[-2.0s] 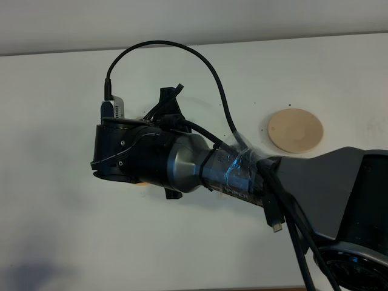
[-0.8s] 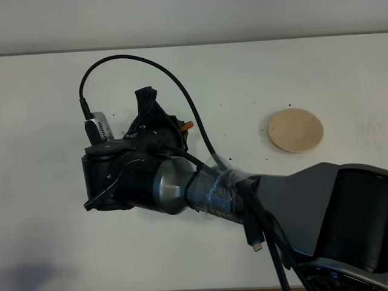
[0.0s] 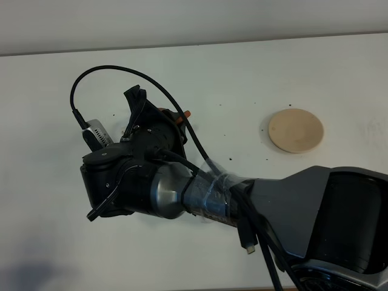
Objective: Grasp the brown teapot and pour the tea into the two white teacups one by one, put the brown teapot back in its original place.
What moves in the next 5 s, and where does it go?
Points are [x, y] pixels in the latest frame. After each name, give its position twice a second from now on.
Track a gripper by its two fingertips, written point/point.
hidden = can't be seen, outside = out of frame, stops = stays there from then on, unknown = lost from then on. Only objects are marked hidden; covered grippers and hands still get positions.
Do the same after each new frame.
brown teapot: [162, 129] [161, 126] [161, 123] [159, 120] [157, 118] [155, 116] [153, 113] [149, 112] [149, 111] [149, 110] [149, 115]
black robot gripper: [181, 123]/[176, 118] [180, 118]/[175, 113] [178, 114]/[173, 109] [175, 110]/[169, 105] [171, 108]/[165, 103] [168, 104]/[162, 100] [166, 100]/[159, 96] [160, 99]/[153, 96] [159, 98]/[153, 95] [158, 97]/[152, 94] [159, 102]/[153, 99]

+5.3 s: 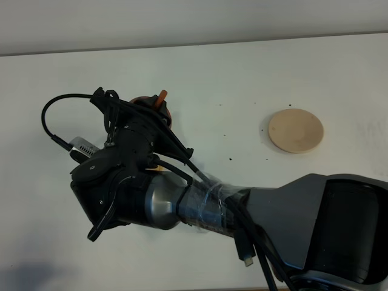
brown teapot: [149, 119] [162, 124] [171, 141] [181, 159] [223, 134] [283, 112] [295, 118] [297, 122] stops
black robot gripper: [161, 107]/[155, 104] [186, 116]/[183, 110] [200, 143]/[201, 136] [209, 166]/[211, 159] [247, 147]/[250, 141] [301, 132]/[306, 127] [311, 139]/[317, 135] [312, 143]/[317, 139] outside outside outside

